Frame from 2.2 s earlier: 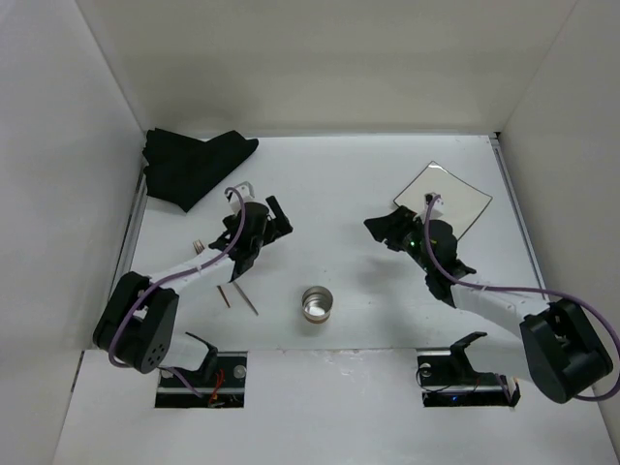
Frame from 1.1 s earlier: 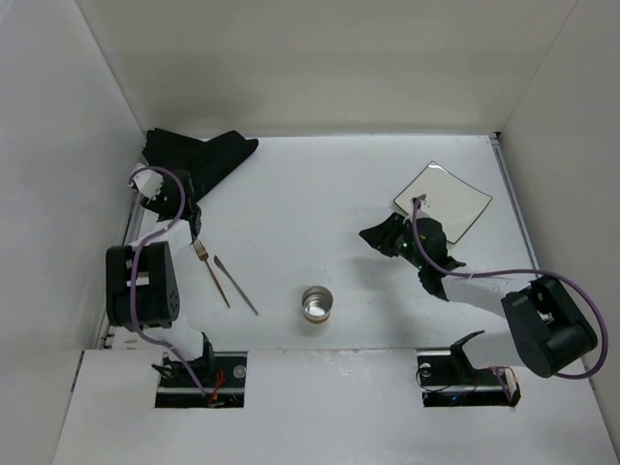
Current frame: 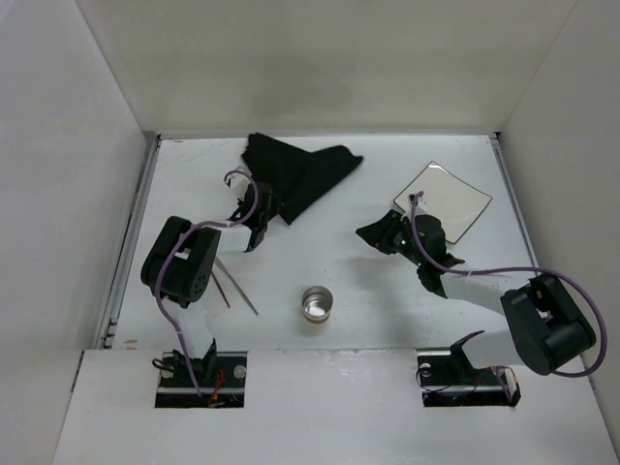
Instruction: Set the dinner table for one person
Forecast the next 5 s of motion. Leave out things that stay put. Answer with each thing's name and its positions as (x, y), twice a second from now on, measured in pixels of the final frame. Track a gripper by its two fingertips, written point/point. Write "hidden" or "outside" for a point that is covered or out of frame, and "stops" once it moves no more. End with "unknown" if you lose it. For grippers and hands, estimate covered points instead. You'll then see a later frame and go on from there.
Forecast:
black cloth placemat: (296, 174) (332, 194) (333, 195) (321, 202) (300, 211) (293, 209) (285, 205) (288, 200) (306, 203) (324, 210) (323, 210)
left gripper: (275, 197)/(281, 202) (261, 166)/(287, 190) (271, 167)/(289, 182) (274, 211)/(278, 216) (260, 234)/(265, 241) (252, 229)/(257, 236) (253, 229)/(259, 236) (265, 201)/(273, 212) (319, 180)/(327, 197) (330, 170)/(338, 194) (356, 179)/(362, 188)
right gripper: (356, 231)/(368, 243) (357, 231)/(369, 243) (361, 230)/(370, 240) (356, 218)/(360, 226) (337, 200)/(341, 207) (330, 194)/(333, 201) (326, 189)/(328, 197) (347, 179)/(343, 208) (376, 207)/(392, 223) (392, 223)/(404, 238) (389, 223)/(397, 239)

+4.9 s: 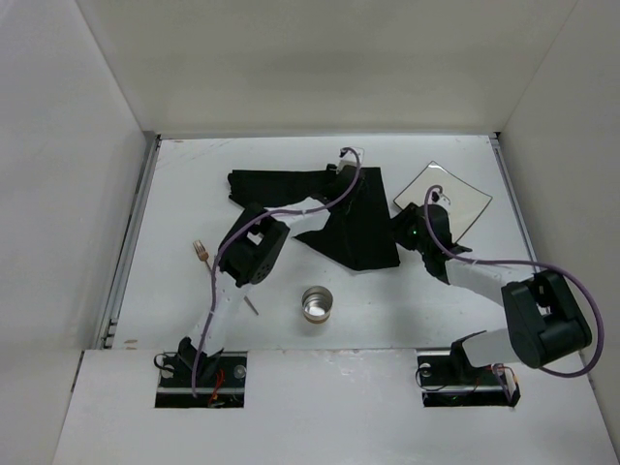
black cloth placemat: (324, 210) (322, 209) (316, 215) (308, 223) (308, 224) (309, 223) (319, 210) stops
left gripper: (356, 179)/(362, 188) (355, 177)/(361, 186) (313, 212)/(319, 221) (258, 255)/(265, 265) (255, 204)/(266, 222) (250, 187)/(257, 201) (257, 176)/(261, 184) (250, 178)/(254, 188) (252, 207)/(264, 224) (258, 228)/(276, 249) (258, 228)/(276, 252)
right gripper: (389, 223)/(397, 239) (387, 224)/(395, 239) (386, 223)/(393, 238) (385, 222)/(392, 237) (383, 223)/(388, 232) (381, 225)/(386, 232) (391, 221)/(395, 228) (390, 216)/(394, 223) (419, 209)/(425, 226) (450, 217)/(455, 235) (454, 232)/(458, 248)

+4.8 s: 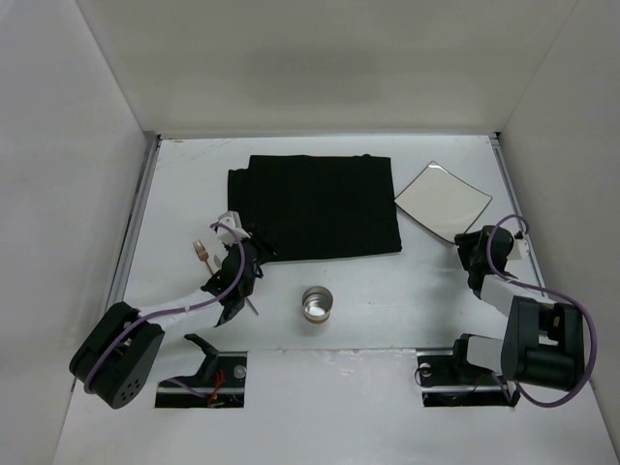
square white plate: (443, 201) (443, 201) (443, 201) (441, 199) (443, 197) (385, 162) (319, 191) (318, 195) (314, 196) (319, 196) (321, 196)
left gripper: (258, 229)/(276, 252) (258, 228)/(277, 252) (258, 228)/(277, 252) (259, 229)/(278, 253) (259, 229)/(278, 253) (253, 225)/(272, 248) (239, 222)/(262, 242) (239, 222)/(261, 243) (240, 224)/(262, 245) (237, 239)/(258, 260) (236, 257)/(252, 272)
right gripper: (455, 235)/(459, 251) (452, 227)/(456, 244) (457, 222)/(459, 238) (449, 226)/(452, 236) (452, 219)/(456, 228) (407, 187)/(412, 196) (348, 204)/(354, 210) (345, 207)/(351, 212) (339, 207)/(347, 213) (358, 200)/(367, 210) (374, 200)/(384, 215)

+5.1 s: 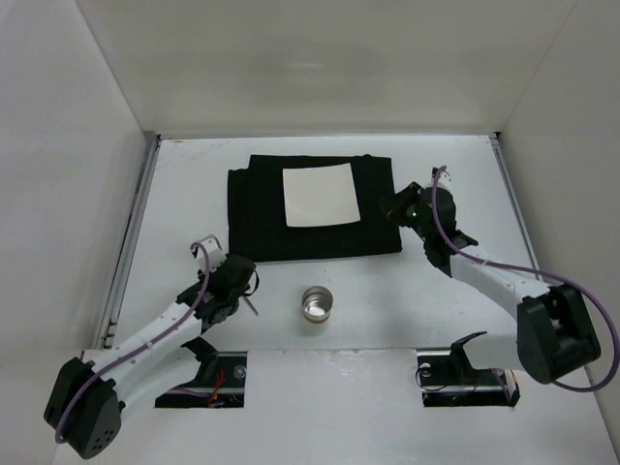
silver table knife: (235, 285) (237, 284) (239, 283) (262, 250) (337, 185) (364, 194) (373, 201) stops
left gripper: (236, 263)/(250, 275) (236, 277)/(247, 277) (237, 280)/(244, 280) (260, 248)/(265, 247) (335, 182)/(341, 182) (362, 191)/(367, 191) (370, 197)/(377, 197) (364, 180)/(374, 191) (321, 175)/(334, 198) (224, 245)/(240, 253) (208, 269)/(219, 266)
right gripper: (379, 201)/(389, 218) (373, 218)/(385, 234) (376, 219)/(389, 235) (384, 218)/(396, 234) (397, 220)/(408, 236) (403, 221)/(413, 237) (405, 221)/(415, 237) (405, 220)/(415, 237) (404, 220)/(414, 238) (397, 222)/(407, 240) (395, 225)/(405, 242)

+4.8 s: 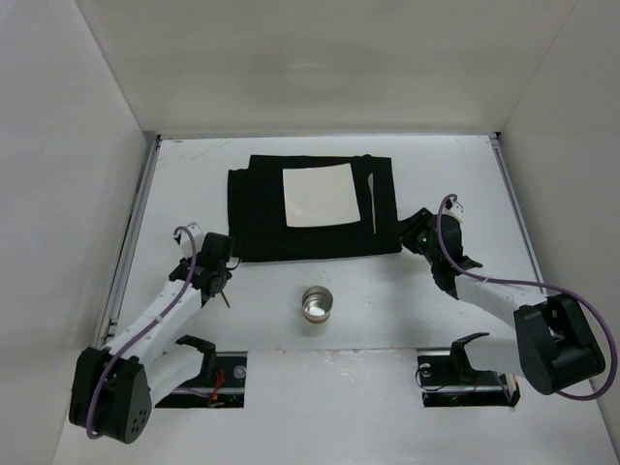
copper fork: (211, 273) (212, 272) (239, 238) (265, 208) (269, 203) stops
metal cup: (317, 304) (317, 304) (317, 304) (317, 304) (317, 304) (317, 304) (317, 304) (317, 304) (321, 238) (384, 144) (383, 155)
left gripper: (207, 268)/(221, 265) (210, 270)/(216, 268) (237, 234)/(243, 233) (263, 204)/(269, 204) (265, 199)/(275, 199) (260, 197)/(273, 199) (225, 232)/(248, 254) (215, 231)/(247, 246) (217, 231)/(248, 247) stops
right gripper: (395, 225)/(405, 242) (394, 225)/(405, 242) (392, 226)/(403, 243) (387, 227)/(399, 244) (381, 227)/(393, 243) (370, 229)/(384, 245) (343, 256)/(336, 289) (324, 290)/(331, 299) (331, 231)/(338, 238) (392, 139)/(398, 145) (390, 148)/(396, 154)

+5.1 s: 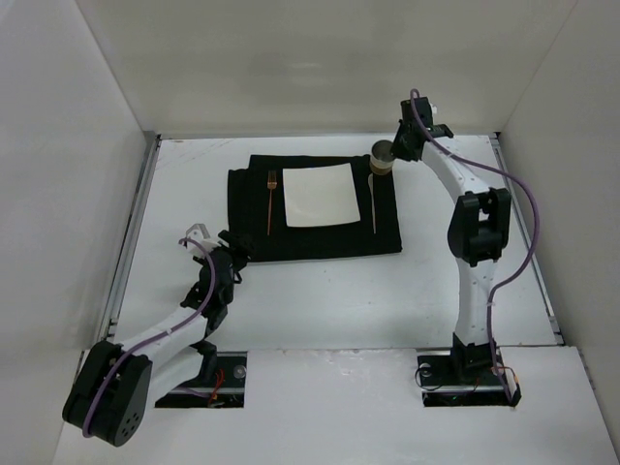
right gripper: (389, 149)/(395, 155) (388, 150)/(392, 156) (387, 150)/(393, 158) (396, 155)/(391, 175) (379, 181)/(384, 197) (370, 206)/(378, 209) (365, 210)/(372, 211) (363, 211)/(369, 212) (365, 211)/(372, 212) (373, 213)/(382, 218) (400, 222)/(407, 239)

